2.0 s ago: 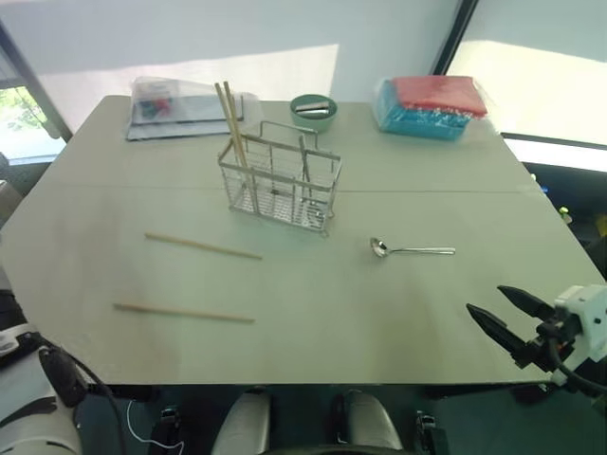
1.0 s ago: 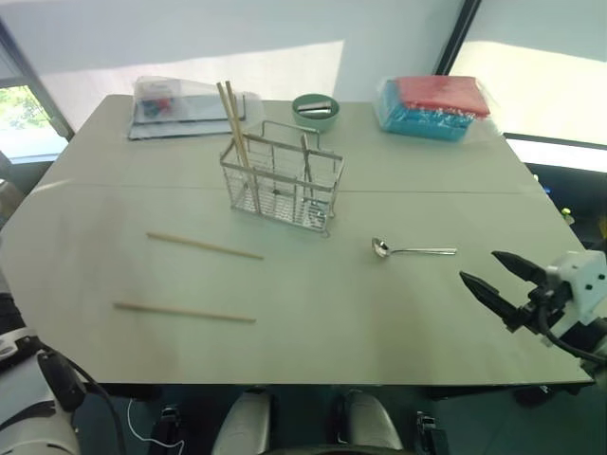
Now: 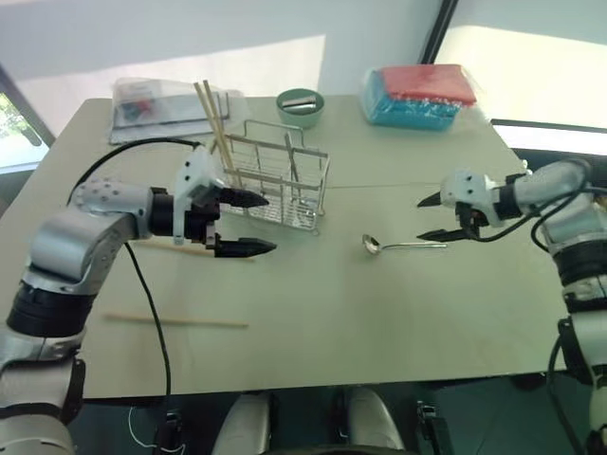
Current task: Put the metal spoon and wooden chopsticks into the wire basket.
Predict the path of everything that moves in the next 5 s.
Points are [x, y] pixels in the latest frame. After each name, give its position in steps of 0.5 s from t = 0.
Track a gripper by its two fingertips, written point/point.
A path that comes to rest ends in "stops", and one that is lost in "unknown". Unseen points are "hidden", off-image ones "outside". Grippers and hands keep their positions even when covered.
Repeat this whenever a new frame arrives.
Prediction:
metal spoon: [402, 245] [402, 245] [402, 244] [400, 241] [392, 138] [310, 72] [298, 130] [312, 189] [298, 191] [306, 191] [306, 191]
left gripper: [269, 203]/[277, 246] [276, 207]/[283, 251] [278, 203]/[286, 248] [276, 192]/[286, 236] [252, 162]/[270, 205] [230, 137]/[256, 178] [205, 132]/[236, 172] [201, 128]/[230, 167] [173, 203]/[183, 246] [202, 223]/[200, 261] [222, 240]/[217, 266]
right gripper: [416, 206]/[415, 237] [400, 223]/[401, 250] [390, 235]/[391, 254] [391, 237]/[390, 243] [388, 135]/[385, 139] [309, 66]/[303, 71] [294, 109]/[287, 115] [342, 71]/[308, 89] [377, 182]/[378, 231] [391, 215]/[383, 260] [412, 220]/[395, 261]

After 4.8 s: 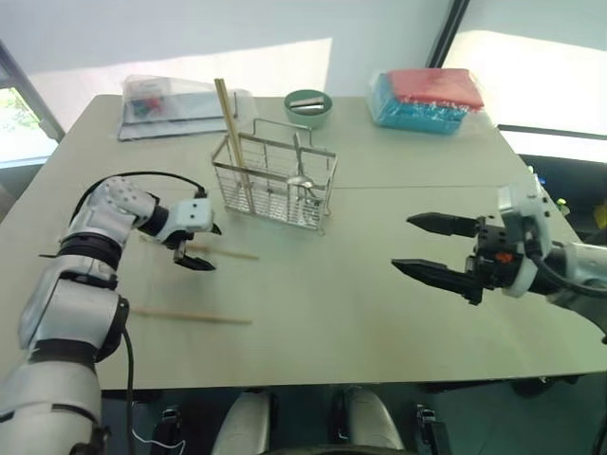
wooden chopstick: [199, 247] [196, 255] [195, 232] [197, 135] [229, 72] [238, 121] [235, 136] [231, 139] [226, 140] [228, 140] [231, 139]
left gripper: [222, 234]/[216, 268] [221, 249]/[219, 263] [219, 223]/[220, 229] [212, 114]/[215, 118] [227, 27]/[233, 29] [233, 66]/[249, 71] [204, 47]/[233, 59] [168, 10]/[210, 29] [153, 62]/[177, 97] [198, 206]/[194, 260] [228, 290]/[215, 331]
right gripper: [406, 220]/[391, 262] [420, 220]/[401, 260] [417, 216]/[396, 254] [403, 210]/[385, 247] [398, 216]/[378, 253] [391, 216]/[370, 253] [384, 208]/[365, 248] [377, 199]/[359, 243] [375, 204]/[361, 247] [372, 211]/[359, 255] [369, 223]/[357, 268]

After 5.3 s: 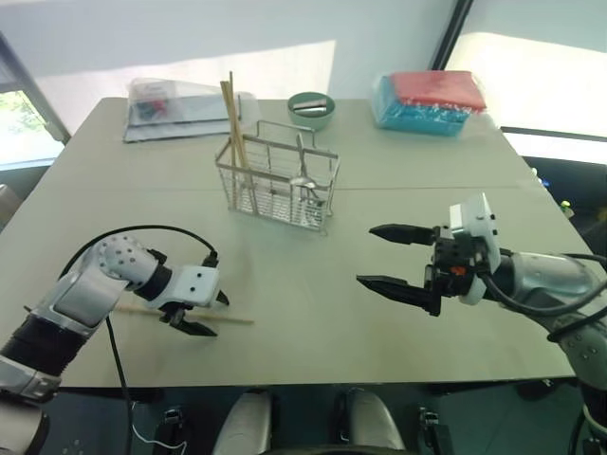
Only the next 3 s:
wooden chopstick: [183, 315] [181, 290] [188, 192] [229, 70] [246, 81] [238, 128] [228, 147]
left gripper: [230, 305]/[218, 336] [226, 290]/[226, 296] [226, 168]/[228, 172] [239, 10]/[244, 14] [245, 41]/[251, 43] [196, 79]/[215, 101] [144, 92]/[175, 134]
right gripper: [368, 230]/[356, 277] [367, 232]/[356, 279] [368, 223]/[356, 268] [372, 202]/[355, 244] [374, 195]/[352, 233] [382, 186]/[360, 223] [391, 176]/[369, 212]

